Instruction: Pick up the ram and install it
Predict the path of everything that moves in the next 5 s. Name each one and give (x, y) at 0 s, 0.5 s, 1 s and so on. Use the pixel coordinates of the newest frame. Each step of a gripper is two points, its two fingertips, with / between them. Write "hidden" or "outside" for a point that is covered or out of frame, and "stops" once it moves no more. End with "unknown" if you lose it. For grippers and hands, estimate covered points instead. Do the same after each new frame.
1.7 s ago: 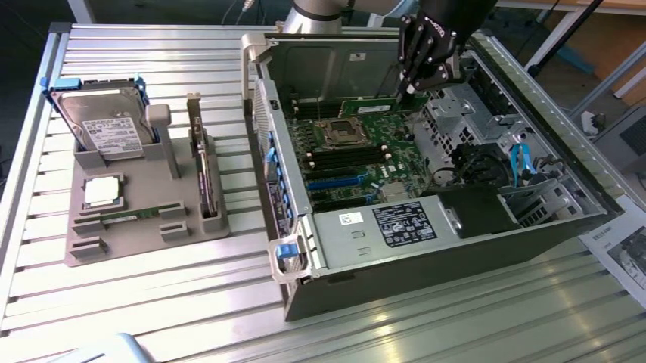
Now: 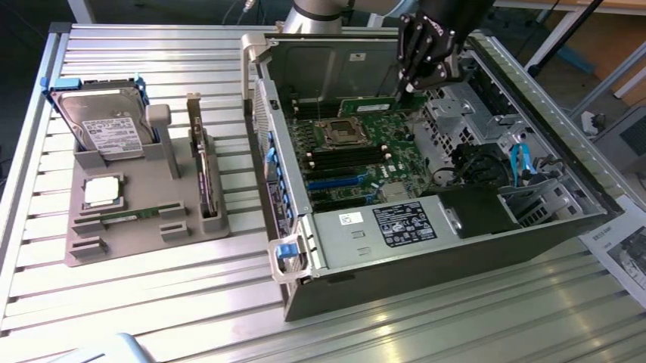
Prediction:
green RAM stick: (382, 104) (381, 103) (380, 102) (379, 101) (378, 101) (378, 102) (377, 105) (376, 108) (374, 112) (372, 115) (371, 119)
black robot gripper: (405, 104)/(404, 99) (404, 102)/(403, 97) (403, 101)/(402, 96) (402, 100)/(401, 95) (402, 100)/(401, 95) (401, 101)/(400, 96) (399, 104)/(398, 99) (397, 108)/(396, 103) (395, 112)/(394, 107) (394, 115)/(393, 110) (392, 119)/(391, 114)

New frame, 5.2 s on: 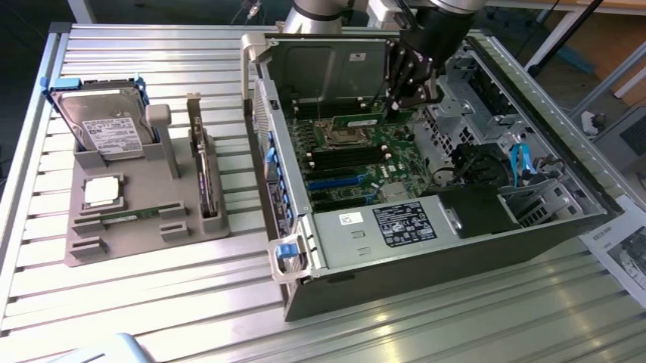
green RAM stick: (370, 120) (370, 120) (370, 120) (369, 119) (367, 118) (366, 118) (365, 121) (364, 124) (363, 128) (361, 132) (360, 135)
black robot gripper: (392, 120)/(391, 115) (391, 120)/(390, 115) (390, 120)/(389, 115) (389, 119)/(388, 114) (387, 118)/(386, 113) (386, 118)/(385, 113) (385, 121)/(384, 116) (383, 125)/(382, 120) (381, 128)/(380, 123) (380, 132)/(378, 127) (378, 135)/(377, 130)

